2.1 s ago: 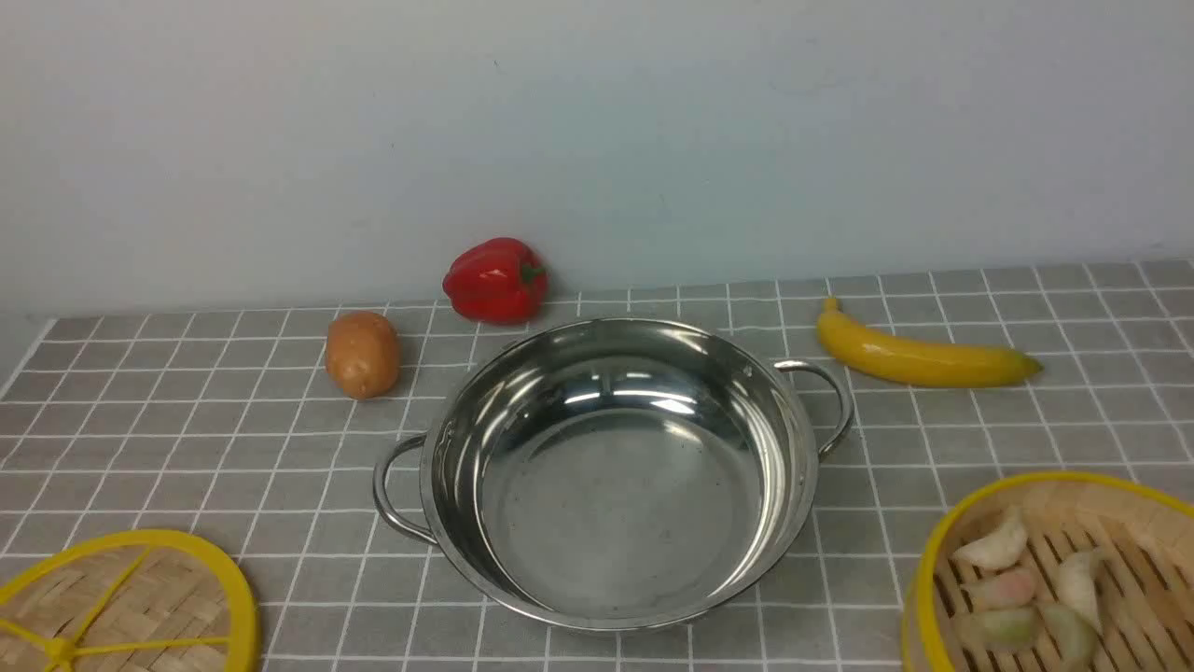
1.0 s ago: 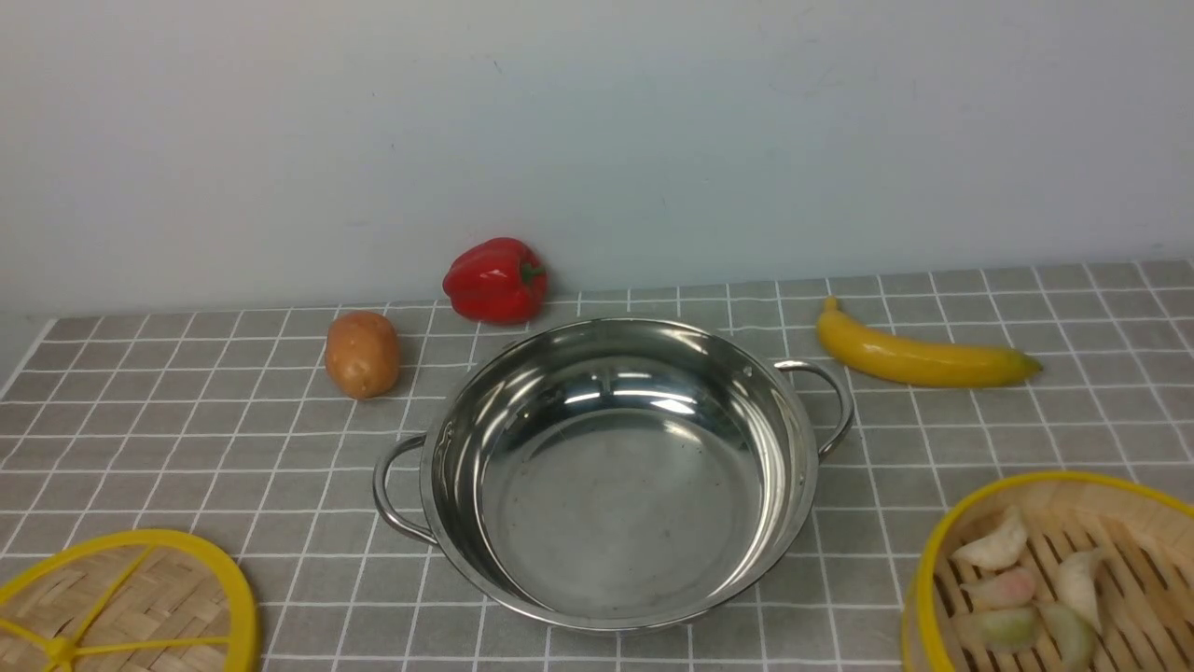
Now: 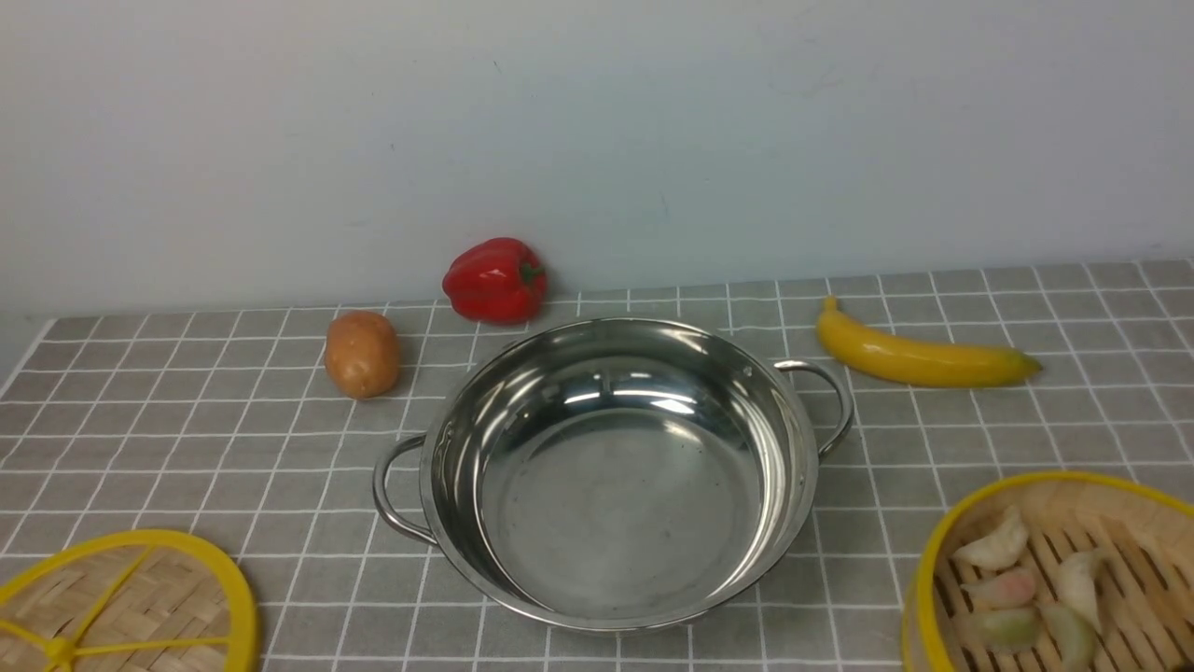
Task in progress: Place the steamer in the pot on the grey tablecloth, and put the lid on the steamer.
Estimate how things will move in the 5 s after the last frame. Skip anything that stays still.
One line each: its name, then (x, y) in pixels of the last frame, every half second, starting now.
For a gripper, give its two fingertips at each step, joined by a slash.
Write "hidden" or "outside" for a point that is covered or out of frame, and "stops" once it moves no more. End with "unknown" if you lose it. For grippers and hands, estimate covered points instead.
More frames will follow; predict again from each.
bamboo steamer with dumplings: (1086, 609) (1086, 609) (1086, 609) (1086, 609) (1103, 530) (970, 366) (760, 421) (633, 461) (627, 474) stops
robot's right gripper: outside (1036, 613)/(1067, 592) (934, 666)/(972, 650) outside/(956, 666) (1026, 637)/(1037, 630) (900, 501)/(906, 489) (604, 493)/(606, 480) (614, 588)/(616, 577) (604, 603)/(611, 555) (483, 386)/(526, 306) outside

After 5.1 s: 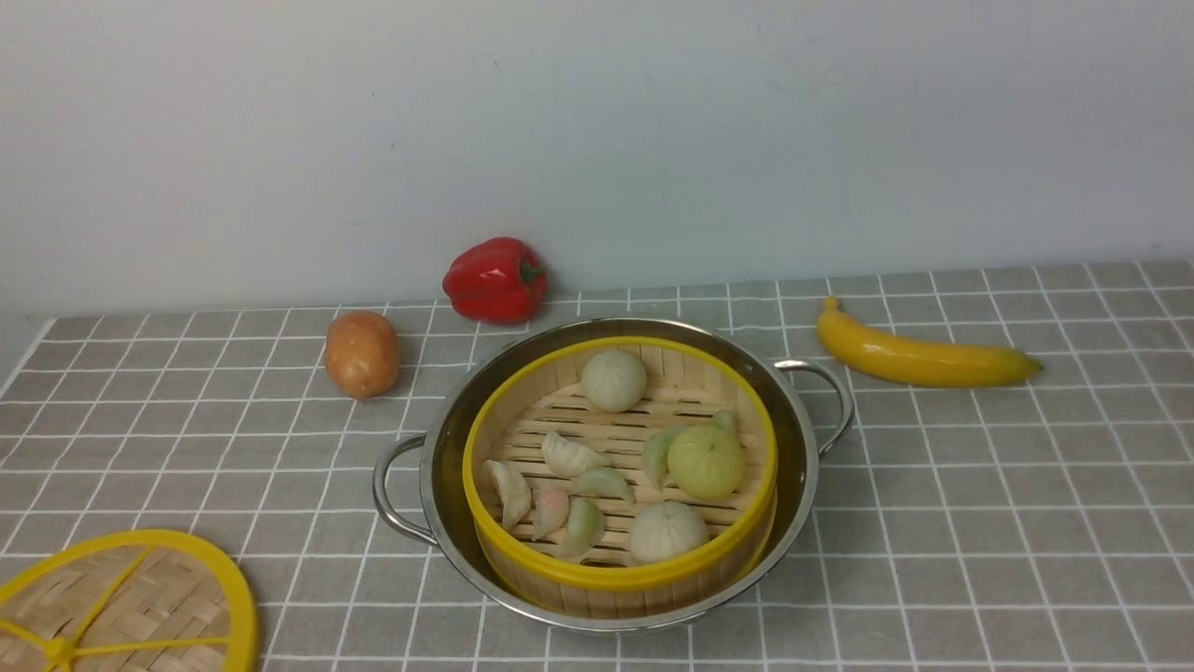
robot's left gripper: outside outside outside outside outside outside outside outside outside (7, 605)/(54, 600) (70, 647)/(112, 640)

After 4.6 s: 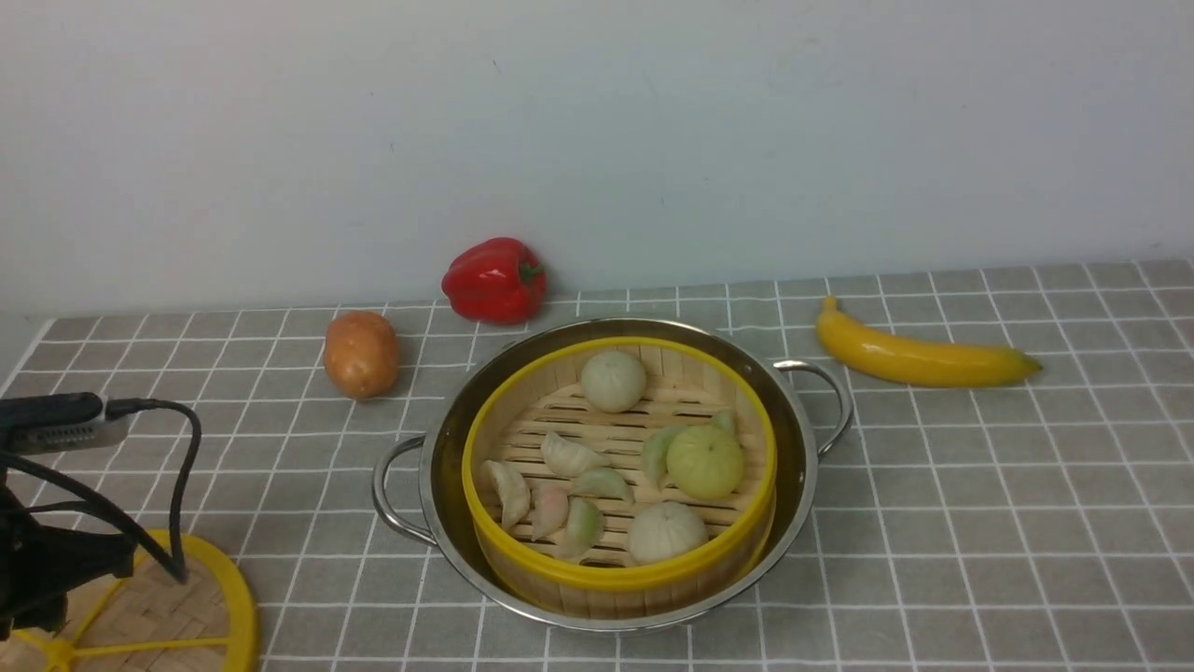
woven lid with yellow rim: (73, 655) (80, 657) (58, 668) (209, 596) (403, 503) (597, 411) (602, 392) (608, 373) (603, 369) (593, 418) (605, 439)
robot's left gripper: (10, 618)/(57, 611) (73, 651)/(109, 645) outside (115, 380)/(134, 381) (488, 302)/(497, 316) (603, 361)/(608, 375) (624, 372)/(629, 386) (629, 301)/(637, 315) (591, 318)/(602, 331) (597, 375)/(606, 388) (601, 382)/(608, 395)

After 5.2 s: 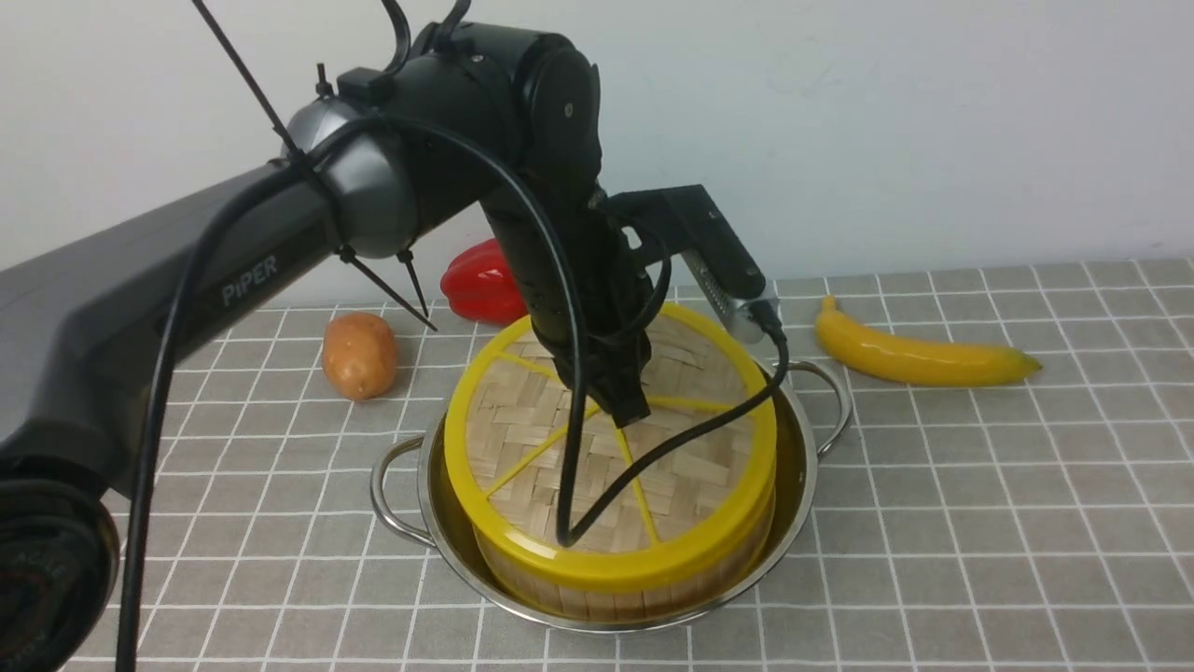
robot's left gripper: (613, 386)/(619, 400) (611, 389)/(616, 402) (621, 394)/(626, 408) (620, 395)/(626, 408) (620, 394)/(626, 408) (621, 394)/(625, 408) (599, 344)/(607, 373) (605, 314)/(622, 361) (578, 350)/(601, 394) (589, 366)/(612, 408) (594, 384)/(601, 397)

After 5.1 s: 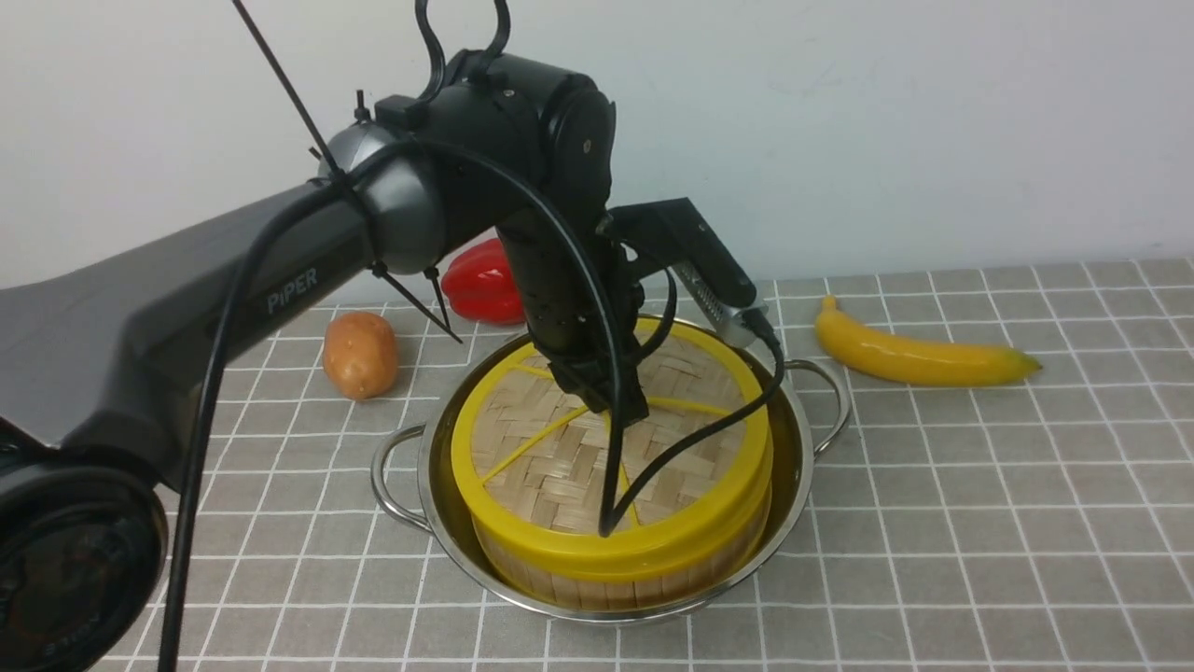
robot's left gripper: (595, 385)/(602, 398) (604, 387)/(609, 401) (612, 378)/(616, 393) (611, 377)/(616, 392) (599, 373)/(605, 387) (606, 387)/(613, 400) (606, 389)/(613, 402) (566, 275)/(610, 349) (575, 145)/(622, 215) (169, 90)/(217, 113) (42, 612)/(78, 613)

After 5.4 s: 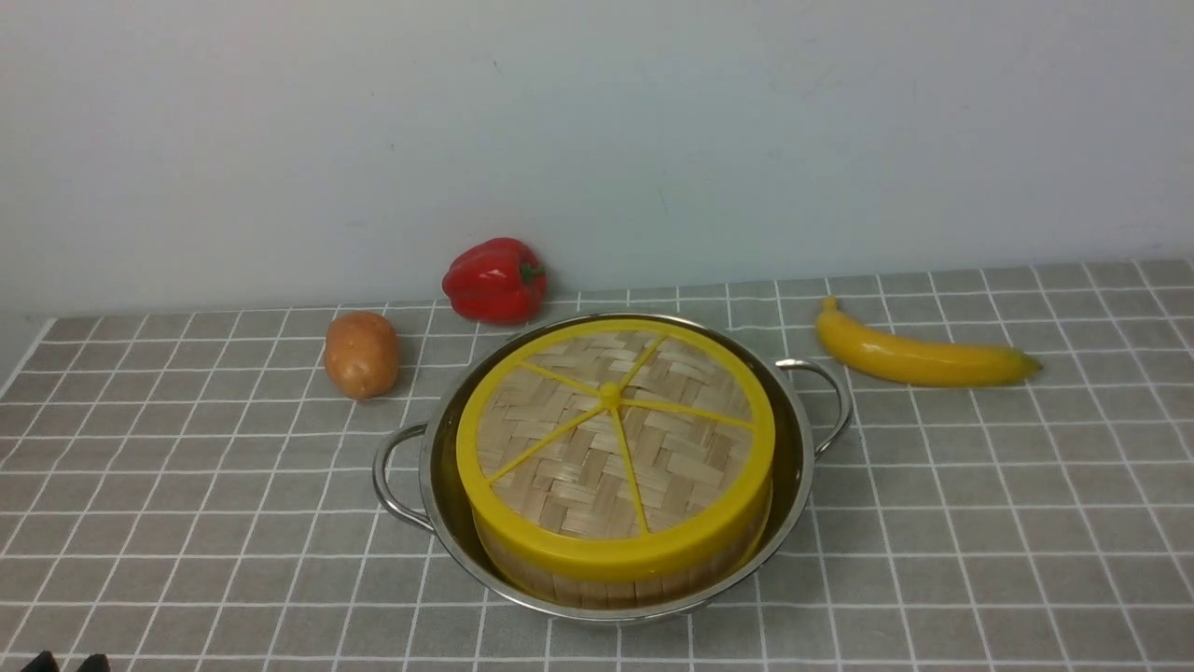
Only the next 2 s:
robot's left gripper: (67, 670)/outside outside stops

